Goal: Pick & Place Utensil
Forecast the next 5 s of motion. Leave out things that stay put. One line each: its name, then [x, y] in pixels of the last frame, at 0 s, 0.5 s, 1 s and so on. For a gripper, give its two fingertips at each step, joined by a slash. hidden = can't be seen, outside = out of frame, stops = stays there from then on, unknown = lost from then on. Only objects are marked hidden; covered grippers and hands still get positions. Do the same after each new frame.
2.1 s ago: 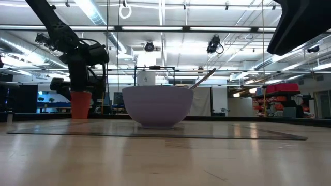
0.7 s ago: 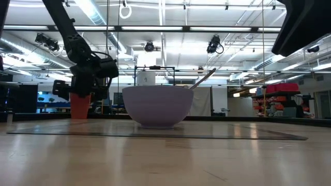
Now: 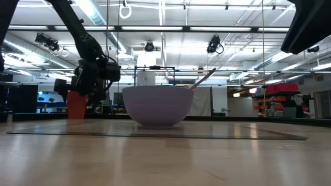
robot's left gripper: [66, 102]/[87, 105] [66, 101]/[86, 103] [68, 100]/[84, 103] [69, 100]/[85, 105] [65, 101]/[81, 108] [63, 100]/[78, 106] [72, 95]/[86, 101] [78, 93]/[92, 100] [75, 92]/[87, 101] [75, 111]/[91, 111] [69, 105]/[86, 108]
robot's right gripper: [292, 55]/[285, 54] [294, 55]/[287, 54] [293, 55]/[286, 54] [293, 53]/[285, 52] [299, 54]/[289, 53] [298, 53]/[289, 52] [298, 53]/[289, 52] [298, 53]/[289, 52] [297, 51]/[287, 51] [297, 52]/[287, 51] [281, 51]/[275, 49]

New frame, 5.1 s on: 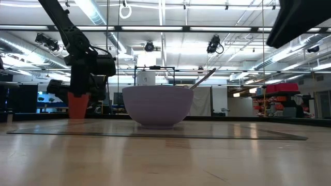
robot's left gripper: [68, 105]/[88, 107] [70, 102]/[90, 103] [67, 98]/[88, 100] [67, 96]/[88, 98] [68, 95]/[88, 97] [68, 94]/[88, 97] [68, 95]/[88, 97] [68, 95]/[88, 97] [68, 95]/[88, 97] [72, 102]/[93, 103] [73, 103]/[94, 103]
robot's right gripper: [274, 49]/[269, 48] [257, 49]/[255, 46] [250, 49]/[249, 46] [249, 48]/[248, 46] [242, 45]/[241, 43] [252, 15]/[249, 19] [271, 2]/[263, 9] [260, 19]/[258, 24] [263, 16]/[260, 23] stops

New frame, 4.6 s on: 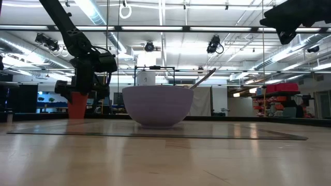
red cup: [77, 105] [77, 105] [77, 105] [77, 105] [77, 105] [77, 105] [77, 105] [77, 105] [77, 104] [80, 101] [85, 96]
robot's left gripper: [73, 103]/[94, 104] [73, 103]/[93, 102] [71, 104]/[91, 104] [67, 102]/[87, 102] [67, 102]/[86, 102] [69, 102]/[88, 102] [67, 101]/[86, 100] [67, 101]/[86, 99] [68, 97]/[87, 96] [69, 97]/[86, 97] [72, 97]/[88, 97]

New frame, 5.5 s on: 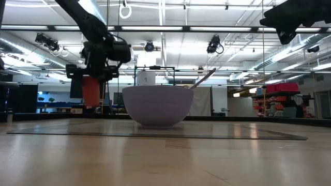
red cup: [90, 91] [105, 79] [120, 67] [128, 59] [132, 54] [145, 64] [149, 71] [147, 80] [143, 89] [142, 95] [142, 99]
robot's left gripper: [83, 85]/[100, 84] [94, 72]/[112, 71] [113, 58]/[131, 56] [121, 56]/[139, 54] [124, 48]/[142, 46] [141, 58]/[155, 56] [144, 65]/[157, 62] [143, 76]/[157, 74] [139, 85]/[152, 81] [137, 89]/[150, 87] [140, 95]/[153, 93]
robot's right gripper: [264, 15]/[260, 22] [264, 15]/[260, 22] [264, 15]/[260, 22] [264, 15]/[260, 22] [264, 15]/[260, 22] [264, 15]/[260, 22] [264, 15]/[260, 22] [264, 15]/[260, 21] [264, 14]/[260, 20] outside [257, 1]/[253, 8]

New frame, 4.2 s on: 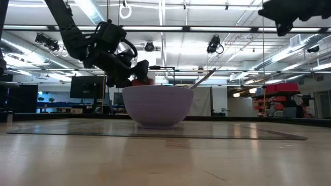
red cup: [142, 93] [142, 96] [142, 100] [142, 103] [142, 104] [142, 104] [142, 104] hidden hidden hidden hidden
robot's left gripper: [137, 87]/[150, 84] [138, 97]/[150, 95] [139, 96]/[152, 94] [139, 97]/[152, 95] [138, 98]/[154, 95] [142, 97]/[157, 93] [142, 97]/[156, 94] [138, 104]/[151, 104] [130, 105]/[142, 107] [126, 105]/[137, 108] [135, 99]/[144, 101]
robot's right gripper: [263, 5]/[259, 12] outside [252, 8]/[249, 14] [246, 11]/[244, 16] [236, 21]/[236, 25] [227, 28]/[229, 37] [211, 43]/[219, 51] [206, 54]/[213, 61] [172, 70]/[179, 73] [151, 97]/[158, 96] [148, 95]/[154, 93]

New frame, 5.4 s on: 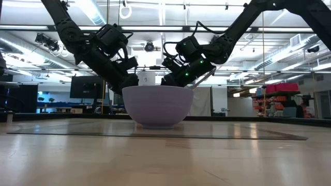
red cup: hidden hidden hidden hidden hidden hidden [152, 90] [155, 87] [177, 75] [206, 100] [212, 103]
robot's left gripper: [137, 100]/[145, 102] [135, 101]/[143, 104] [141, 96]/[150, 96] [142, 96]/[151, 96] [144, 105]/[153, 106] [145, 100]/[154, 102] [139, 94]/[149, 98] [125, 87]/[132, 92] [123, 88]/[131, 92] [132, 84]/[140, 84] [134, 81]/[143, 80]
robot's right gripper: [150, 97]/[156, 95] [151, 94]/[155, 92] [153, 94]/[155, 94] [154, 96]/[156, 96] [154, 94]/[155, 94] [152, 93]/[155, 93] [154, 83]/[156, 82] [157, 77]/[159, 75] [178, 60]/[178, 62] [209, 88]/[209, 92] [223, 104]/[221, 105]

